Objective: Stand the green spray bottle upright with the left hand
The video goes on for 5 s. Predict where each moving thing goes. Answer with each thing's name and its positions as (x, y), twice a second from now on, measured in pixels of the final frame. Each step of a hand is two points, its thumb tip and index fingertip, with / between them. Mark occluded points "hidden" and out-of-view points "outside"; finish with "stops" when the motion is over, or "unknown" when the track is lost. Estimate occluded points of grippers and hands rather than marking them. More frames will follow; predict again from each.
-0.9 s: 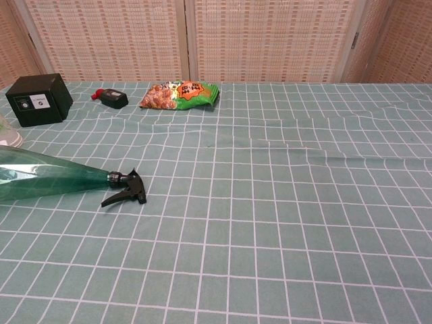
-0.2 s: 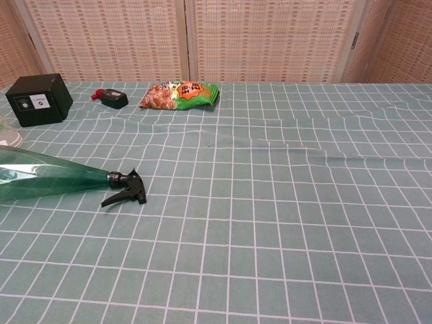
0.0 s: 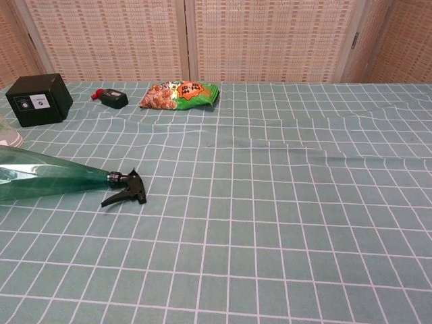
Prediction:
green spray bottle: (49, 176) (49, 176) (49, 176) (49, 176) (49, 176) (49, 176) (49, 176) (49, 176) (41, 180) (51, 175) (72, 101)
left robot hand: outside outside (60, 163)/(111, 98) (77, 178)/(112, 121) (80, 178)/(113, 130) (91, 192)/(124, 144) (92, 196)/(120, 153) (86, 194)/(109, 157) (74, 200)/(90, 172) (86, 190)/(97, 165) (102, 109)/(105, 81)

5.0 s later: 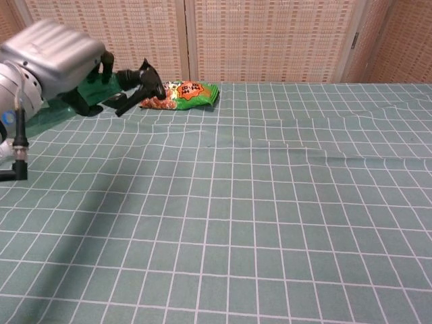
green spray bottle: (72, 101) (53, 60) (47, 64) (39, 82) (35, 98) (36, 111) (37, 122) (37, 123) (38, 123) (44, 116) (43, 117)
left robot hand: (102, 109)/(105, 81) (77, 27)/(68, 4) (34, 6)/(12, 3) (31, 34)/(7, 19) (30, 56)/(7, 35) (32, 71)/(13, 52) (31, 82)/(22, 67) (30, 85)/(21, 69) (30, 87)/(16, 68) (36, 88)/(13, 75) (18, 84)/(0, 75)

